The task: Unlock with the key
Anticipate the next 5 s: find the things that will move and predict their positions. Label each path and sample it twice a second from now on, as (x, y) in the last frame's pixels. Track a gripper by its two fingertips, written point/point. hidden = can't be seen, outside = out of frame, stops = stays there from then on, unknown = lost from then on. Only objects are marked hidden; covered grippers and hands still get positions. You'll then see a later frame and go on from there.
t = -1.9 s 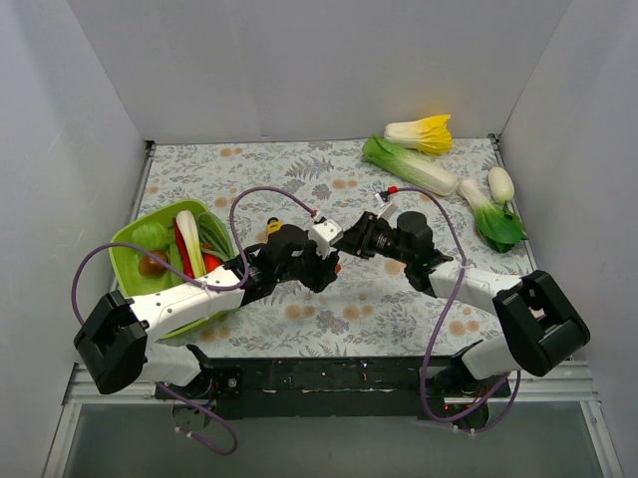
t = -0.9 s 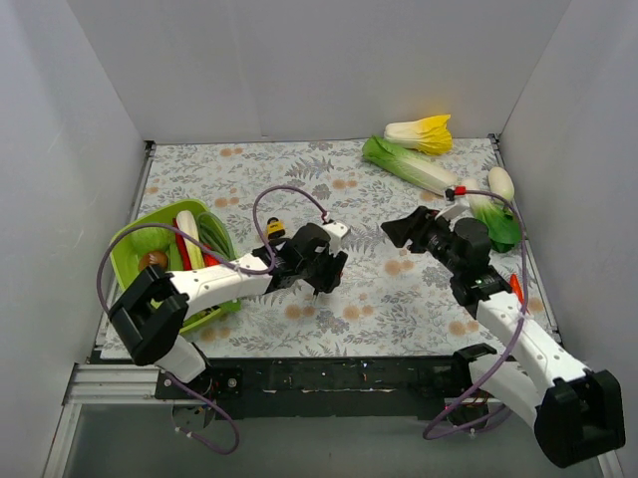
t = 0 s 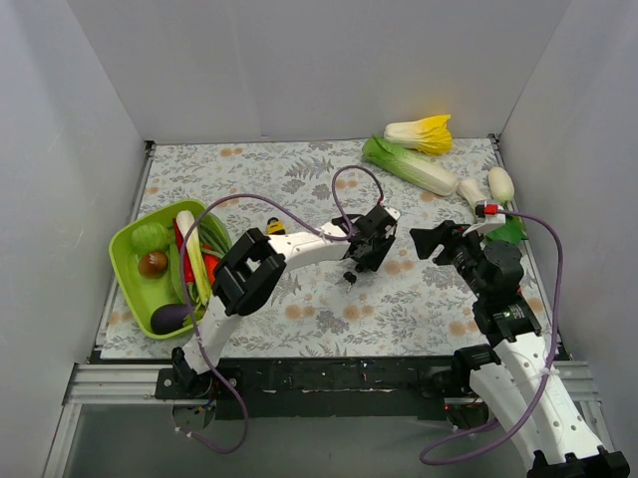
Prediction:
black-headed keys: (350, 279) (366, 251) (365, 251) (365, 251) (365, 251) hidden (365, 251) stops
robot's left gripper: (358, 256)/(372, 263) (362, 230)/(376, 234) (356, 226)/(385, 235) (347, 216)/(379, 226) (267, 195)/(299, 192) (252, 187)/(285, 185) (246, 188)/(280, 186) (246, 188)/(280, 186) (243, 188)/(277, 185) (238, 186)/(271, 181) (238, 186)/(270, 181)
robot's right gripper: (412, 229)/(433, 229) (411, 235)/(433, 235) (410, 237)/(432, 236) (413, 238)/(435, 236) (393, 247)/(408, 244) (323, 253)/(336, 245) (286, 247)/(292, 236) (288, 254)/(292, 243) (293, 242)/(298, 232) (287, 249)/(292, 239) (290, 250)/(290, 250)

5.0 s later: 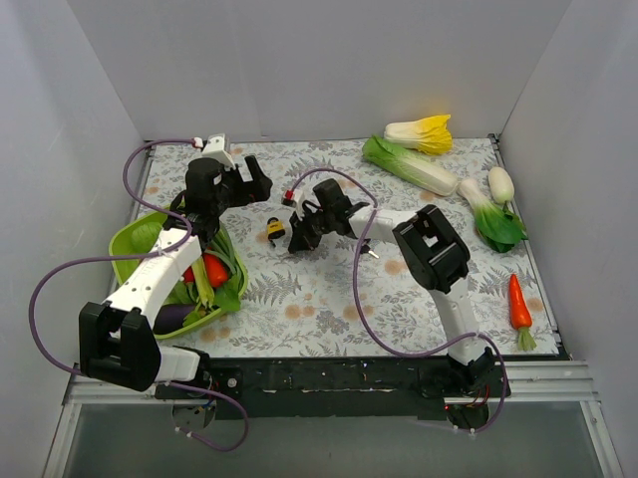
small silver keys: (288, 252) (304, 253) (325, 231) (332, 232) (333, 231) (335, 231) (337, 231) stops
robot's left gripper: (237, 186)/(270, 181) (249, 184)/(280, 182) (287, 194)/(304, 208) (326, 221)/(335, 244) (331, 228)/(342, 249) (338, 238)/(344, 250) (337, 239)/(342, 248) (338, 242)/(340, 244) (339, 242)/(339, 243) (333, 229)/(344, 245) (340, 232)/(345, 240)
robot's right gripper: (288, 250)/(288, 250) (302, 248)/(302, 248) (320, 223)/(320, 223) (330, 223)/(330, 223) (332, 221)/(332, 221) (332, 219)/(332, 219) (336, 217)/(336, 217) (337, 219)/(337, 219) stops

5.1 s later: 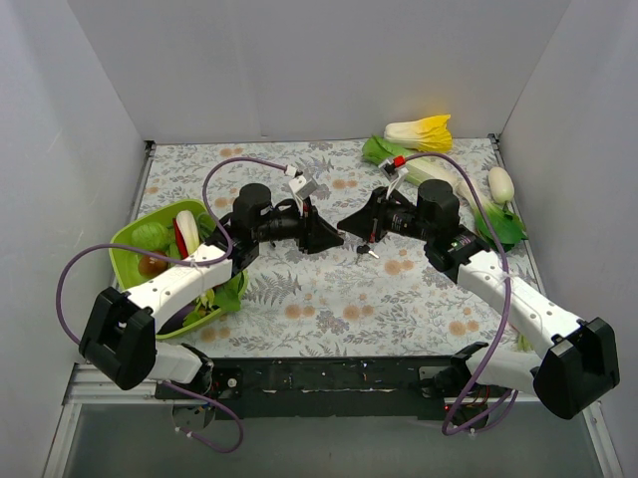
small silver keys: (341, 233) (343, 236) (341, 252) (332, 283) (330, 297) (331, 303) hidden (323, 259) stops
robot's left gripper: (340, 234)/(344, 240) (343, 240)/(344, 242) (343, 252)/(343, 253) (329, 287)/(330, 288) (330, 301)/(330, 302) (329, 304)/(330, 305) (320, 282)/(335, 299) (314, 262)/(329, 267) (327, 263)/(335, 263) (329, 260)/(334, 259) (329, 259)/(330, 259)
robot's right gripper: (338, 223)/(338, 223) (339, 223)/(339, 223) (343, 234)/(343, 234) (344, 270)/(346, 256) (335, 288)/(334, 281) (326, 295)/(326, 294) (325, 288)/(325, 288) (325, 257)/(325, 257) (327, 246)/(327, 246) stops

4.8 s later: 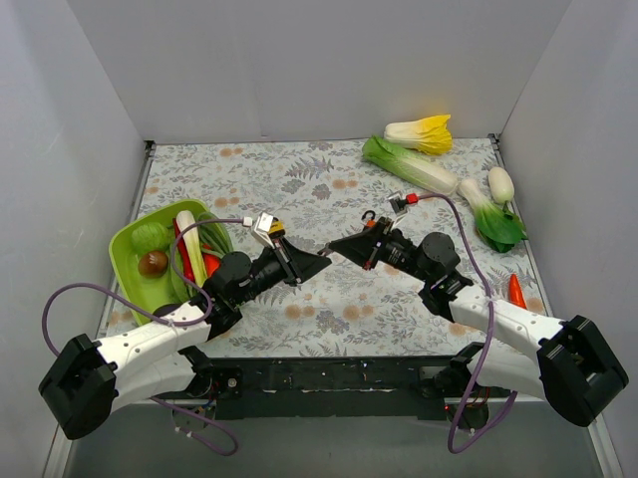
small silver keys: (324, 251) (325, 263) (326, 277) (331, 300) (335, 308) (335, 308) (335, 309) (334, 293) (339, 281) (347, 274) (347, 274)
robot's left gripper: (329, 258)/(330, 258) (326, 264)/(326, 264) (324, 283)/(325, 283) (327, 307)/(328, 308) (327, 310)/(328, 311) (327, 310)/(328, 311) (327, 309)/(328, 310) (310, 274)/(333, 291) (269, 234)/(298, 225) (253, 227)/(283, 223) (262, 231)/(287, 229)
robot's right gripper: (330, 244)/(330, 244) (331, 251)/(332, 250) (335, 268)/(340, 258) (337, 296)/(336, 287) (337, 301)/(336, 295) (335, 303)/(334, 298) (334, 303)/(334, 303) (333, 292)/(333, 292) (349, 262)/(349, 262) (354, 266)/(354, 266) (351, 271)/(351, 271)

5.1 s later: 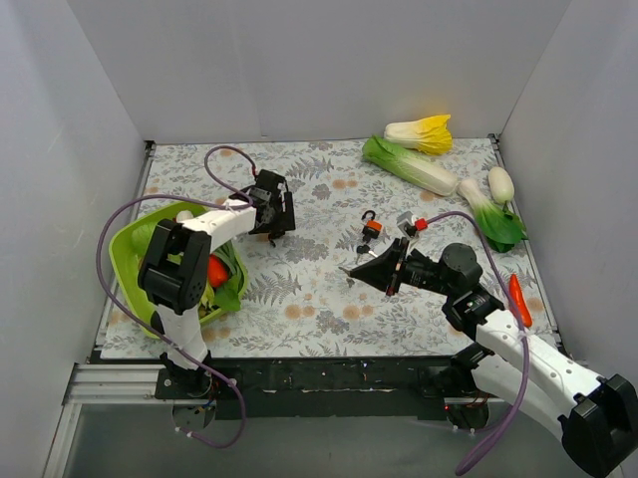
yellow padlock: (275, 230) (275, 230) (275, 230) (284, 224) (297, 215) (299, 212) (299, 212) (300, 213) (300, 213) (298, 212) (295, 210)
small silver keys: (347, 275) (345, 277) (343, 279) (336, 276) (325, 273) (315, 247) (310, 236) (307, 233) (306, 233) (304, 231) (301, 230)
robot's left gripper: (263, 230)/(287, 228) (268, 233)/(287, 231) (271, 231)/(287, 229) (289, 231)/(304, 228) (302, 222)/(313, 215) (297, 221)/(307, 212) (299, 220)/(308, 211) (300, 222)/(309, 213) (300, 223)/(310, 214) (298, 221)/(309, 213) (295, 219)/(305, 211)
robot's right gripper: (350, 271)/(350, 271) (348, 273)/(348, 273) (348, 276)/(348, 276) (347, 276)/(347, 276) (330, 277)/(330, 277) (317, 241)/(317, 241) (312, 235)/(312, 235) (310, 231)/(310, 231) (309, 231)/(309, 231) (309, 228)/(309, 228) (304, 227)/(304, 227)

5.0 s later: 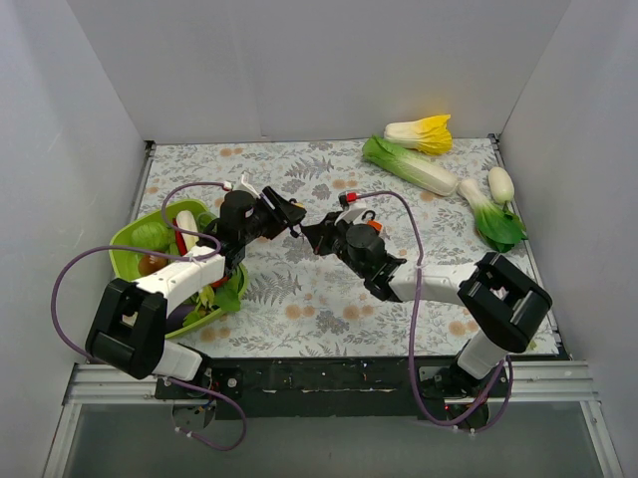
yellow padlock: (295, 210) (293, 208) (294, 205) (298, 202) (299, 201) (300, 199) (307, 199) (308, 199) (315, 198) (320, 197) (322, 196)
small silver keys: (301, 230) (299, 229) (301, 227) (305, 225) (306, 224) (308, 223) (314, 220) (315, 220) hidden hidden hidden
robot's left gripper: (295, 219)/(305, 211) (292, 218)/(304, 210) (293, 215)/(305, 208) (298, 211)/(310, 204) (299, 210)/(311, 204) (300, 209)/(312, 204) (308, 210)/(320, 205) (307, 210)/(320, 205) (314, 210)/(326, 206) (322, 207)/(332, 205) (324, 207)/(334, 206)
robot's right gripper: (304, 227)/(304, 227) (303, 225)/(303, 225) (303, 223)/(303, 223) (308, 218)/(308, 218) (309, 218)/(309, 218) (310, 216)/(310, 216) (315, 211)/(315, 211) (314, 211)/(314, 211) (321, 212)/(321, 212) (327, 210)/(327, 210) (330, 211)/(330, 211)

